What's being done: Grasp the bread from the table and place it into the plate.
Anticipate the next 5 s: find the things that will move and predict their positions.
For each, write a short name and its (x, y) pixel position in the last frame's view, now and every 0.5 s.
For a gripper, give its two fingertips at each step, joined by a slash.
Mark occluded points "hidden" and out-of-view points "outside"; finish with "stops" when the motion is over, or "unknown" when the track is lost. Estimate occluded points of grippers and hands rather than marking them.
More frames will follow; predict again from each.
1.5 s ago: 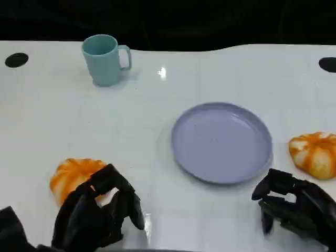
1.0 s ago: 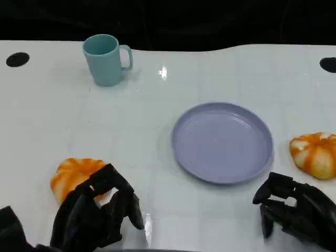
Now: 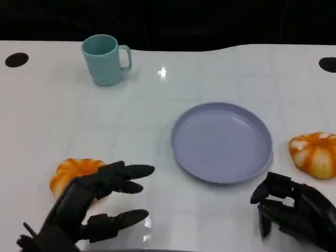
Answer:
orange striped bread: (81, 183) (81, 183) (81, 183) (81, 183) (81, 183) (84, 178) (89, 170) (92, 157) (110, 133) (139, 120) (174, 114)
left gripper: (148, 213)/(154, 169) (122, 216)/(135, 162) (96, 219)/(117, 156) (95, 215)/(114, 159) (91, 213)/(109, 164) (91, 203)/(106, 166) (97, 190)/(108, 163) (101, 178)/(111, 153) (115, 156)/(126, 129) (143, 143)/(154, 117) (177, 137)/(187, 114)

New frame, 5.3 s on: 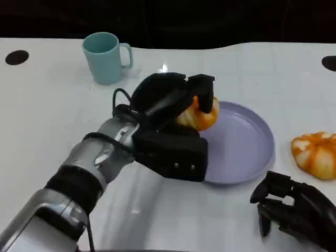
orange striped bread: (195, 111) (201, 120) (207, 130) (213, 139) stops
left gripper: (198, 133)/(207, 112) (201, 137)/(219, 110) (204, 140)/(231, 107) (206, 143)/(243, 105) (210, 145)/(238, 96) (214, 152)/(231, 98) (203, 144)/(220, 113) (183, 171)/(190, 141) (163, 199)/(159, 169) (158, 216)/(146, 185) (150, 226)/(135, 194)

